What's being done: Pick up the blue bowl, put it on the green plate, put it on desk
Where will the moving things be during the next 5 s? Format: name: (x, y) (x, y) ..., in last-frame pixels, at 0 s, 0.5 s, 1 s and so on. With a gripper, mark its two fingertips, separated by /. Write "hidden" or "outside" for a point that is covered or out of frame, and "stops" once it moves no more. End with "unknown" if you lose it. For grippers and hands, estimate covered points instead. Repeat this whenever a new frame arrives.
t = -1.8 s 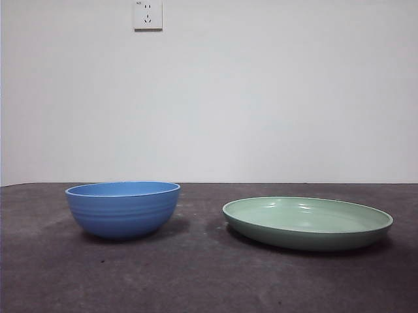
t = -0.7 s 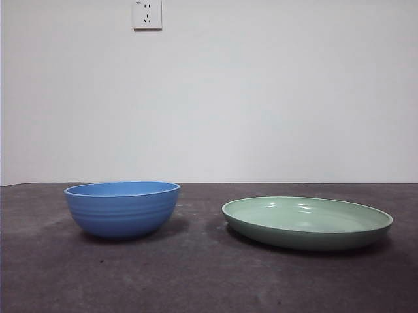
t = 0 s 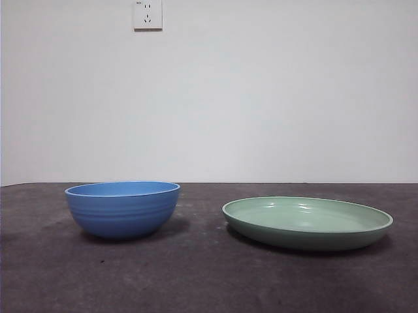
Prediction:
blue bowl: (122, 210) (122, 210) (122, 210) (122, 210) (122, 210) (122, 210) (122, 210) (122, 210) (125, 204) (145, 165) (207, 127)
left gripper: outside outside outside (0, 29)/(15, 1) (0, 39)/(26, 12) (16, 72)/(57, 46) (46, 123)/(91, 108) (60, 181)/(105, 175) (68, 201)/(101, 197) (89, 155)/(110, 156) (153, 120)/(165, 120)

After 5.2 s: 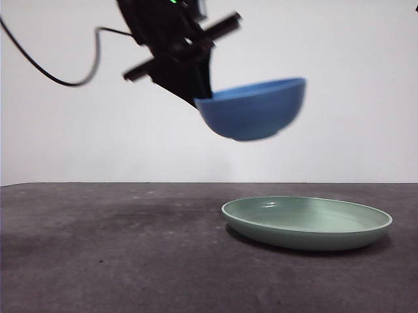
blue bowl: (251, 110) (297, 193) (299, 202) stops
left gripper: (198, 108)/(208, 107) (242, 185)/(252, 187) (244, 196)/(254, 198) (237, 201)/(261, 193) (219, 105)/(245, 96) (161, 45)/(187, 27) (119, 53)/(143, 25) (117, 46)/(138, 12) (116, 44)/(137, 7) stops
right gripper: outside outside outside outside outside outside outside outside (398, 125)/(417, 137) (383, 164)/(412, 177) (365, 205)/(399, 216)

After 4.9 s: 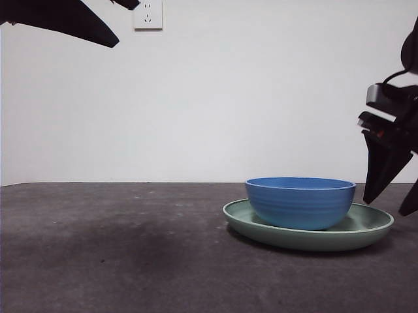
blue bowl: (300, 204) (300, 204) (300, 204) (297, 204) (285, 171) (255, 150) (212, 155) (193, 178) (185, 202) stops
green plate: (308, 224) (308, 224) (308, 224) (306, 226) (294, 192) (260, 171) (215, 176) (195, 199) (187, 222) stops
right gripper: (366, 202)/(402, 214) (362, 217)/(388, 223) (370, 220)/(381, 220) (366, 216)/(377, 216) (352, 183)/(362, 183) (322, 167)/(333, 167) (282, 172)/(291, 172) (262, 190)/(270, 191) (254, 212)/(265, 214) (255, 207)/(274, 215) (271, 156)/(292, 165)

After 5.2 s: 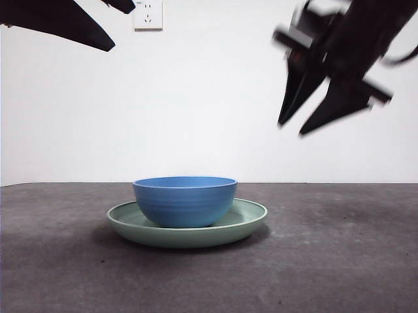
left gripper: (112, 48)/(132, 10) (112, 48)/(132, 10) (112, 48)/(132, 10) (112, 48)/(132, 11) (113, 45)/(129, 15) (119, 34)/(124, 26) (119, 32)/(124, 24) outside outside outside outside
right gripper: (280, 126)/(301, 135) (320, 27)/(340, 45) (363, 28)/(380, 54) (378, 37)/(394, 66) (379, 34)/(392, 58) (383, 44)/(389, 51) stops

